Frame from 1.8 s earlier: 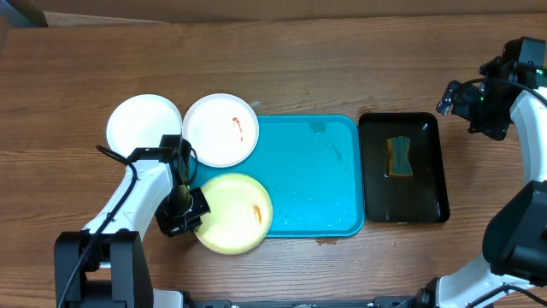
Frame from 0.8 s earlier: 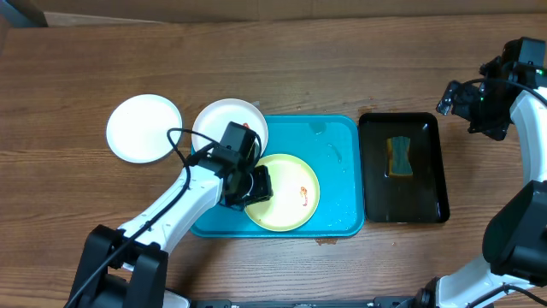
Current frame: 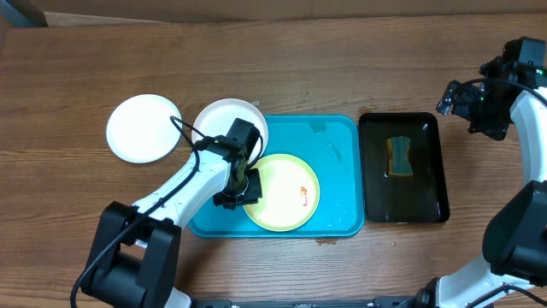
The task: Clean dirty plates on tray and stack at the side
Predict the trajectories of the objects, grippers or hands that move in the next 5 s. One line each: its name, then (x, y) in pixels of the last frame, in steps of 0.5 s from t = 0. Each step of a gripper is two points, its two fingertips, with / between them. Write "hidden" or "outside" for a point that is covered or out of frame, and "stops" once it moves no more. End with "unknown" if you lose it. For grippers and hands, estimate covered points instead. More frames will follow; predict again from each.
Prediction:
yellow plate: (281, 192) (292, 188) (296, 186) (298, 188) (298, 180) (297, 175) stops
robot's left gripper: (240, 201)/(251, 199) (255, 187)/(270, 184) (245, 178)/(262, 177) (260, 188)/(261, 188) (261, 183)/(261, 183) (258, 177)/(267, 175) (257, 173)/(265, 173) stops
robot's right gripper: (437, 108)/(475, 127) (437, 108)/(475, 127) (438, 108)/(475, 127) (437, 108)/(475, 127) (437, 108)/(475, 127) (440, 100)/(477, 118) (424, 117)/(456, 134) (386, 154)/(420, 161) (400, 153)/(407, 154) (402, 142)/(405, 143) (396, 146)/(403, 148)

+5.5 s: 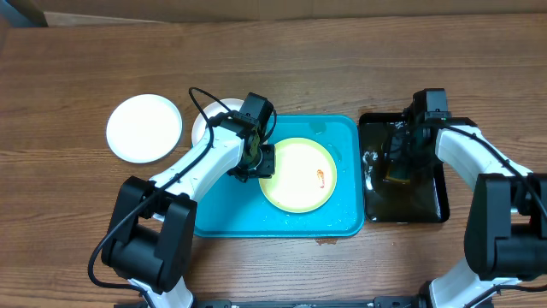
robot's left gripper: (254, 172)/(267, 172) (253, 173)/(268, 172) (253, 173)/(268, 172) (254, 175)/(265, 174) (256, 189)/(259, 188) (260, 180)/(260, 180) (248, 187)/(268, 182) (249, 187)/(268, 182) (249, 184)/(268, 180) (251, 181)/(269, 177) (252, 180)/(270, 176)
robot's right gripper: (387, 154)/(408, 158) (385, 170)/(409, 176) (395, 184)/(402, 186) (395, 177)/(405, 179) (393, 174)/(407, 177) (393, 173)/(408, 176) (393, 175)/(411, 179) (392, 174)/(412, 180) (394, 167)/(416, 173) (398, 159)/(416, 163) (390, 159)/(405, 161)

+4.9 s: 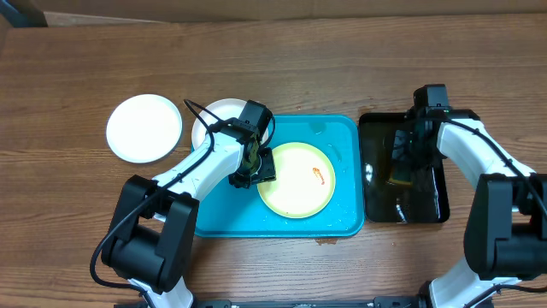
green and yellow sponge: (402, 166) (394, 168) (389, 167) (398, 155) (404, 152) (407, 152) (380, 153) (334, 153) (323, 158) (322, 161) (321, 163)
robot's right gripper: (393, 158)/(408, 161) (387, 160)/(398, 162) (387, 160)/(387, 160) (396, 145)/(397, 145) (407, 145)/(407, 145) (412, 143)/(413, 143) (407, 139)/(408, 139) (335, 137)/(335, 137) (325, 150)/(325, 150) (325, 152)/(325, 152) (321, 156)/(321, 156)

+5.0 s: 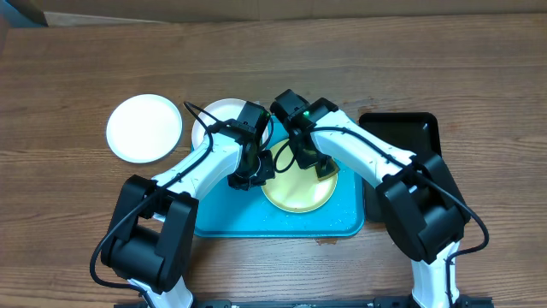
green and yellow sponge: (321, 163) (321, 166) (293, 182) (324, 153) (305, 165) (305, 169) (304, 174) (305, 165) (305, 148) (319, 136) (383, 147)
robot's right gripper: (321, 156)/(321, 156) (316, 161)/(316, 161) (286, 180)/(286, 180) (319, 147)/(319, 147) (300, 161)/(300, 161) (301, 174)/(301, 174) (301, 178)/(301, 178) (301, 166)/(301, 166) (306, 144)/(306, 144) (316, 121)/(316, 121) (398, 130)/(398, 130)

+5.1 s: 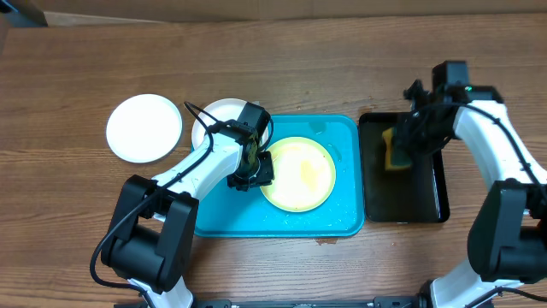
green and yellow sponge: (396, 149) (391, 160) (388, 164) (387, 163) (386, 161) (386, 160) (386, 161) (388, 163) (387, 160) (355, 151) (311, 150)
robot's right gripper: (394, 142)/(394, 142) (382, 156)/(405, 159) (383, 173)/(391, 174) (382, 171)/(392, 171) (372, 155)/(398, 157) (372, 144)/(399, 146) (374, 147)/(404, 149) (384, 155)/(390, 156) (393, 148)/(393, 148) (350, 137)/(350, 137) (310, 145)/(310, 145)

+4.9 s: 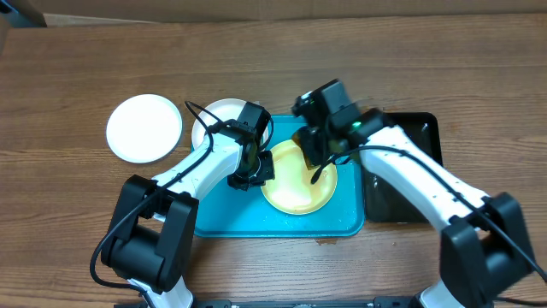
yellow plate: (298, 176) (298, 176) (298, 177) (299, 177) (300, 177) (305, 178) (307, 178) (307, 175) (308, 147) (337, 121) (382, 127)
green and yellow sponge: (309, 148) (316, 157) (309, 164) (313, 174) (382, 144) (405, 159) stops
robot's left gripper: (261, 181)/(261, 181) (261, 181)/(261, 181) (261, 181)/(261, 181) (260, 181)/(262, 181) (255, 182)/(267, 180) (266, 188)/(274, 187) (266, 188)/(274, 187) (270, 188)/(270, 188) (265, 140)/(265, 140) (297, 115)/(297, 115) (349, 114)/(349, 114)
robot's right gripper: (310, 144)/(310, 144) (315, 151)/(316, 151) (305, 169)/(305, 169) (299, 173)/(299, 173) (389, 141)/(389, 141) (402, 154)/(403, 154) (406, 127)/(436, 135) (444, 125)/(481, 146) (444, 124)/(481, 146) (458, 111)/(492, 135) (473, 113)/(506, 140)

